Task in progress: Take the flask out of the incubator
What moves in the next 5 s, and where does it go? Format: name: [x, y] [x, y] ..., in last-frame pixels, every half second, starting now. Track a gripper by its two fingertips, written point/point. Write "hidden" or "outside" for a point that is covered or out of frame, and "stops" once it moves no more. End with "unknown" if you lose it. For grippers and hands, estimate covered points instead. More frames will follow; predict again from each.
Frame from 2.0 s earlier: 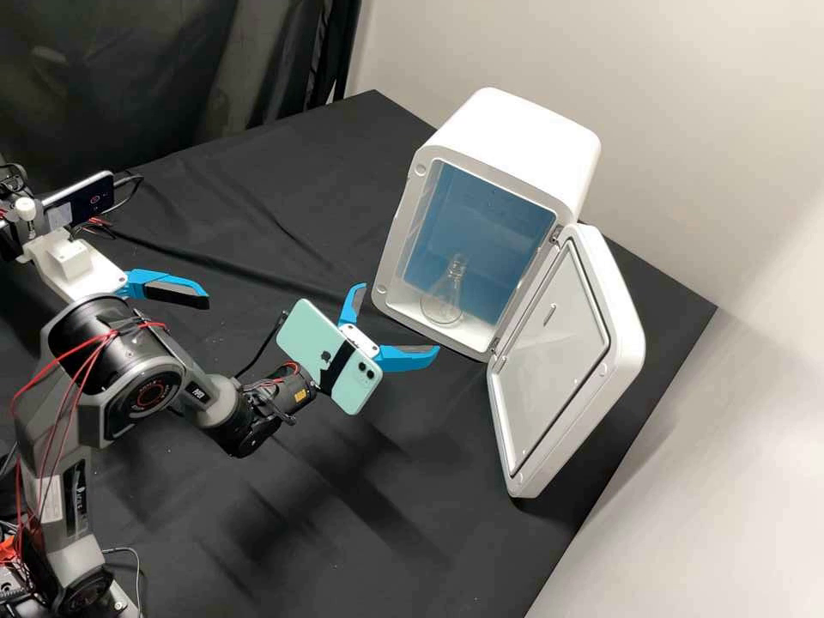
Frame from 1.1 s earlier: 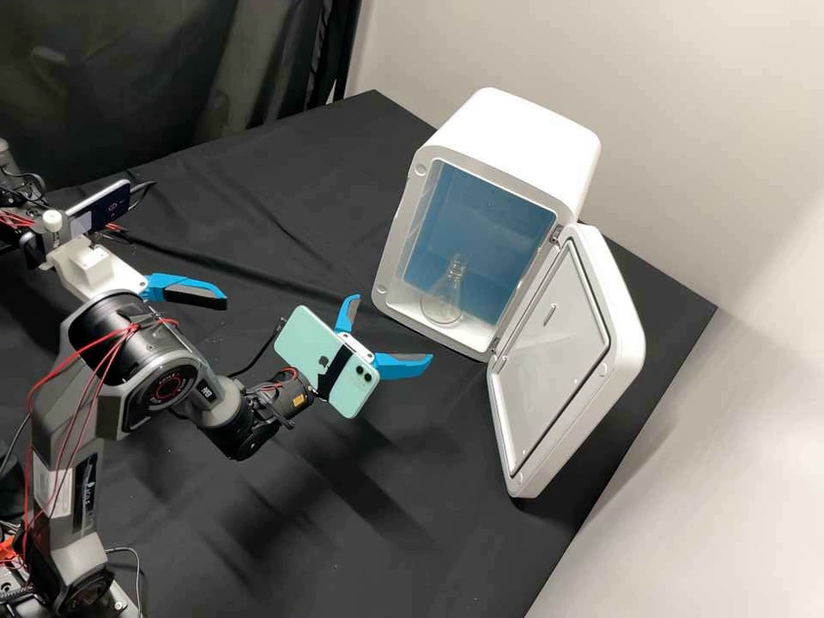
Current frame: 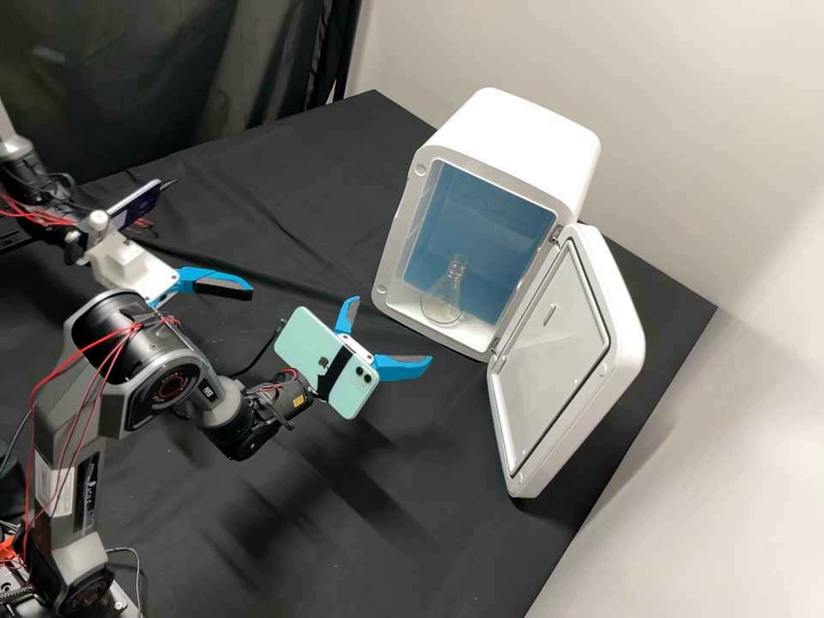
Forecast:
left gripper: [254, 294]/[188, 364] [270, 272]/[215, 342] [274, 268]/[221, 337] [293, 244]/[255, 314] stops
right gripper: [358, 297]/[431, 358] [348, 294]/[423, 352] [348, 295]/[422, 353] [346, 295]/[420, 352] [345, 291]/[420, 341] [360, 278]/[433, 327] [383, 289]/[454, 343] [391, 299]/[462, 351] [405, 281]/[475, 331] [402, 279]/[471, 323] [406, 270]/[473, 314]

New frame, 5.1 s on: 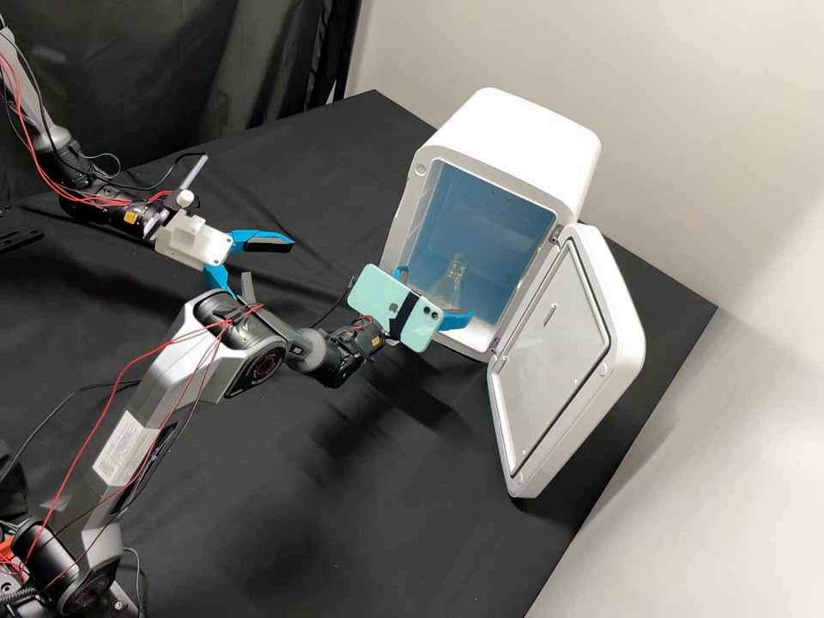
right gripper: [407, 268]/[474, 313] [414, 266]/[482, 311] [421, 265]/[491, 310] [419, 263]/[488, 309] [414, 262]/[481, 310] [423, 266]/[490, 316] [431, 269]/[498, 320] [432, 267]/[499, 316] [437, 269]/[495, 312] [443, 271]/[489, 306] [448, 272]/[485, 302]

